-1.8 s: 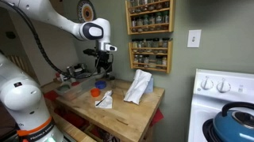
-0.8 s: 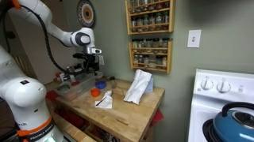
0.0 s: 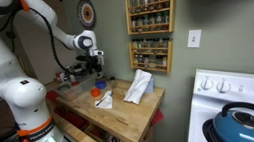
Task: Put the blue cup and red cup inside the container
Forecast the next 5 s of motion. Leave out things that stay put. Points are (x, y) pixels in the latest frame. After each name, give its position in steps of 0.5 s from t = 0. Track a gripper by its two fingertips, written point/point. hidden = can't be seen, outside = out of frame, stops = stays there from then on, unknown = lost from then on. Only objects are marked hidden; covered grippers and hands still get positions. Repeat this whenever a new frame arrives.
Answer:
blue cup: (101, 85) (101, 85) (101, 85) (101, 85) (101, 85) (101, 80) (94, 73) (80, 73) (77, 74) (80, 76) (83, 80)
gripper: (99, 76)/(91, 75) (101, 82)/(95, 80) (104, 85)/(98, 82) (105, 87)/(101, 85) (104, 87)/(103, 86) (106, 82)/(105, 82) (100, 70)/(99, 69) (84, 73)/(83, 73) (82, 73)/(82, 73) (85, 75)/(84, 75) (89, 78)/(89, 78)

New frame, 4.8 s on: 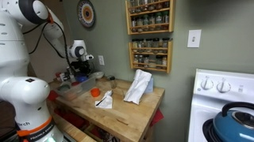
blue cup: (82, 78) (84, 82) (86, 85) stops
red-orange cup: (95, 92) (95, 92) (95, 92) (95, 92) (95, 92) (95, 92) (95, 93) (95, 93) (95, 89) (86, 78) (80, 74)
gripper: (88, 77)/(87, 77) (90, 80)/(89, 80) (91, 81)/(88, 81) (94, 72)/(87, 71) (102, 81)/(95, 78) (102, 85)/(96, 82) (102, 92)/(96, 90) (99, 96)/(96, 95) (98, 91)/(98, 91) (92, 76)/(91, 76) (80, 72)/(80, 72)

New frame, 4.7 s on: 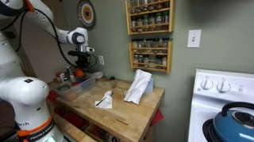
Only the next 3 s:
red-orange cup: (79, 73) (81, 76) (83, 79) (85, 82) stops
gripper: (84, 72)/(83, 72) (83, 72)/(83, 72) (91, 78)/(91, 78) (89, 81)/(89, 81) (89, 80)/(87, 80) (94, 72)/(88, 72) (97, 64)/(87, 64)

